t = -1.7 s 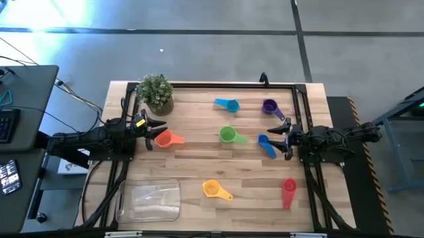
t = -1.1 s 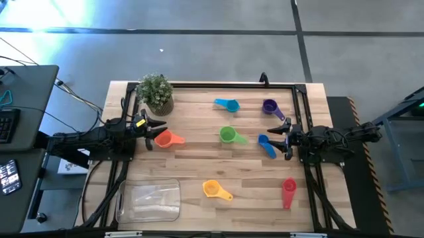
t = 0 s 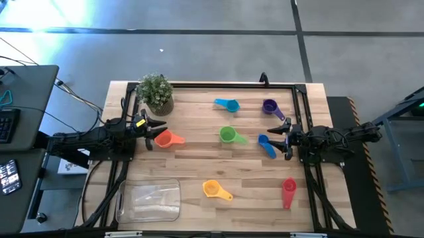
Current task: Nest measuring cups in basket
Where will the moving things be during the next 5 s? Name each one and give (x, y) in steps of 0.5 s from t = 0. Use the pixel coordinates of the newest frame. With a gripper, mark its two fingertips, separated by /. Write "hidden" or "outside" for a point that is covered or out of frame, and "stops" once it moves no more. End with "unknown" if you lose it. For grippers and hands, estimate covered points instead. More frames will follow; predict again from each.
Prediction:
robot's left gripper: (167, 124)/(168, 128) (167, 124)/(168, 128) (167, 124)/(168, 127) (160, 115)/(160, 120) (171, 109)/(172, 114) (194, 115)/(195, 121) (213, 120)/(212, 125) (221, 126)/(221, 131) (225, 135)/(224, 140) (225, 136)/(224, 141) (225, 137)/(224, 143)

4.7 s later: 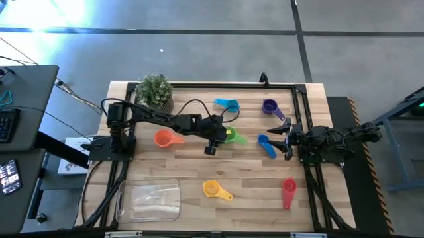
green measuring cup: (231, 136) (231, 135) (230, 135) (220, 134) (202, 132) (180, 130) (169, 131) (168, 130) (170, 131) (172, 132) (175, 134)
robot's left gripper: (226, 136)/(225, 143) (225, 139)/(224, 144) (225, 142)/(225, 142) (217, 141)/(217, 142) (199, 139)/(199, 140) (177, 137)/(177, 138) (166, 138)/(166, 139) (165, 137)/(166, 138) (165, 138)/(165, 139) (168, 139)/(168, 140) (177, 138)/(177, 139)

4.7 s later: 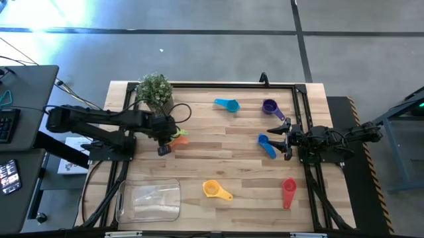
green measuring cup: (172, 133) (176, 134) (180, 135) (184, 138) (184, 138) (184, 138) (185, 138) stops
orange measuring cup: (172, 141) (176, 141) (180, 140) (182, 140) (182, 140) (183, 140) (184, 141) stops
robot's left gripper: (171, 139)/(171, 140) (179, 138)/(179, 139) (180, 141)/(180, 142) (180, 141)/(179, 143) (180, 139)/(179, 145) (180, 140)/(179, 144) (180, 142)/(180, 142) (182, 142)/(182, 143) (182, 142)/(181, 144) stops

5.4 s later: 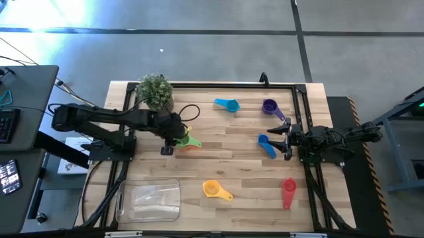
robot's left gripper: (181, 138)/(180, 143) (184, 141)/(183, 145) (176, 138)/(176, 143) (166, 137)/(167, 142) (172, 138)/(173, 143) (180, 139)/(180, 143) (183, 134)/(183, 139) (190, 128)/(191, 132) (197, 120)/(199, 124) (193, 113)/(195, 117) (176, 104)/(177, 108)
robot's right gripper: (266, 141)/(266, 132) (266, 141)/(266, 132) (266, 141)/(266, 132) (266, 141)/(266, 132) (266, 141)/(266, 132) (266, 141)/(266, 132) (266, 141)/(266, 132) (266, 141)/(266, 132) (266, 140)/(267, 130) (271, 126)/(271, 120) (296, 104)/(295, 97)

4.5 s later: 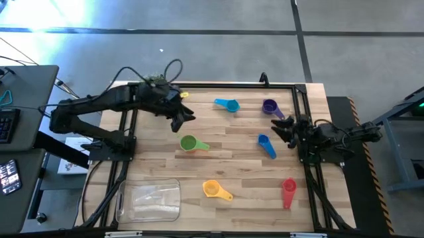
purple measuring cup: (272, 108) (272, 108) (272, 108) (272, 108) (272, 108) (272, 108) (272, 108) (272, 108) (271, 110) (270, 112) (265, 116)
robot's left gripper: (193, 113)/(195, 117) (176, 104)/(177, 108) (164, 104)/(164, 109) stops
robot's right gripper: (271, 126)/(271, 120) (296, 104)/(295, 97) (286, 97)/(292, 91) (275, 110)/(285, 106) (265, 111)/(274, 107) (260, 108)/(269, 103) (261, 113)/(269, 108) (263, 112)/(268, 109) (265, 110)/(266, 110) (266, 112)/(266, 112) (258, 118)/(258, 118)

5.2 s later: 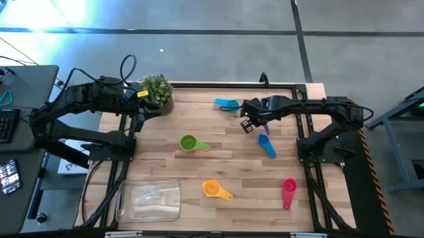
green measuring cup: (193, 143) (193, 143) (193, 143) (193, 143) (193, 143) (197, 144) (204, 145) (208, 146) stops
orange measuring cup: (192, 145) (192, 145) (192, 145) (192, 145) (192, 145) (196, 145) (203, 146) (208, 147) stops
purple measuring cup: (262, 119) (250, 122) (237, 105) (237, 100) (237, 100) (235, 102) (235, 102) (232, 106) (224, 112) (210, 116) (205, 124)
robot's left gripper: (160, 109)/(161, 113) (164, 121)/(166, 124) (167, 129)/(170, 132) (171, 136)/(174, 138) (171, 138)/(175, 140) (177, 142)/(181, 144) (188, 145)/(191, 146) (191, 144)/(195, 146) (189, 136)/(191, 139) (182, 125)/(183, 128) (178, 123)/(180, 127)
robot's right gripper: (255, 121)/(255, 121) (244, 122)/(244, 122) (237, 106)/(237, 106) (238, 101)/(238, 101) (238, 102)/(238, 102) (237, 104)/(238, 104) (237, 105)/(237, 105) (235, 109)/(235, 109) (227, 114)/(227, 114) (212, 117)/(212, 117) (205, 134)/(205, 134)

